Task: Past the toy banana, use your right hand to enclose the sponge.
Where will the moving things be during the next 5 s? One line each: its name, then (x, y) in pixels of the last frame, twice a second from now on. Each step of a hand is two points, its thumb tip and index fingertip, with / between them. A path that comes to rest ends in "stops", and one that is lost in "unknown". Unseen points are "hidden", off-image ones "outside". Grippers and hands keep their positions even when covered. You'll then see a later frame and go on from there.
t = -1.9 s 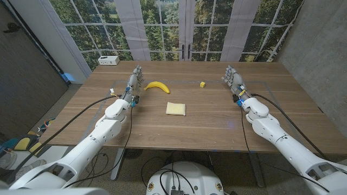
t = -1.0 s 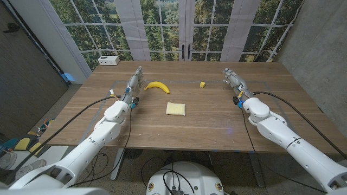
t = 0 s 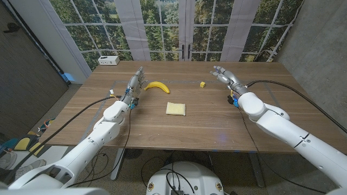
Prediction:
right robot hand: (210, 72)/(214, 67) (203, 74)/(206, 66) (197, 76)/(199, 68) (190, 79)/(191, 69) (184, 84)/(187, 72) (178, 87)/(186, 75) (174, 90)/(183, 78) (170, 93)/(179, 82) (166, 97)/(177, 85) (165, 100)/(177, 88) (164, 104)/(175, 92)

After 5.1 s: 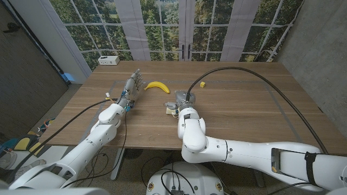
pale yellow sponge: (176, 109) (176, 109) (176, 109) (176, 109) (177, 108) (179, 107) (181, 106) (182, 101) (184, 94) (186, 86) (188, 80)
right robot hand: (164, 105)/(175, 93) (165, 107)/(175, 96) (165, 109)/(175, 99) (165, 112)/(175, 102) (166, 112)/(175, 102) (169, 111)/(176, 101) (171, 110)/(178, 99) (173, 105)/(180, 95) (175, 98)/(181, 88) (177, 91)/(183, 80) (179, 85)/(185, 73)

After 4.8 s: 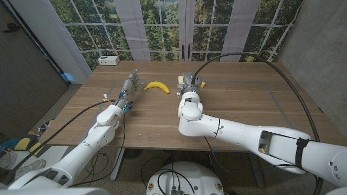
pale yellow sponge: (187, 82) (189, 77) (191, 73) (193, 70) (197, 71) (201, 72) (202, 75) (203, 78) (204, 81) (206, 83) (206, 83)
right robot hand: (178, 87)/(184, 75) (180, 82)/(186, 70) (182, 77)/(188, 66) (184, 74)/(190, 63) (188, 74)/(194, 64) (192, 75)/(197, 64) (193, 78)/(199, 68) (194, 81)/(200, 71) (196, 83)/(202, 74) (196, 85)/(203, 76) (198, 86)/(204, 78)

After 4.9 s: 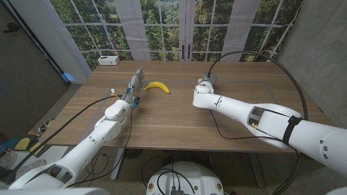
pale yellow sponge: (206, 83) (207, 84) (209, 84) (209, 84) (209, 84) (208, 81) (206, 76) (204, 71) (203, 67) (204, 66) (205, 65)
right robot hand: (197, 86)/(204, 77) (199, 86)/(206, 78) (201, 87)/(207, 79) (202, 87)/(207, 79) (203, 88)/(207, 80) (202, 84)/(205, 76) (201, 80)/(203, 71) (199, 74)/(199, 66) (199, 70)/(198, 63) (199, 69)/(199, 62) (200, 67)/(201, 61)

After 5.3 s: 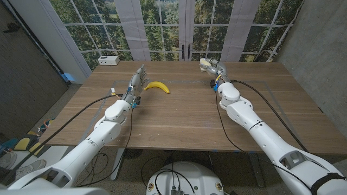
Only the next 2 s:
right robot hand: (201, 67)/(202, 60) (203, 65)/(205, 60) (205, 64)/(208, 61) stops

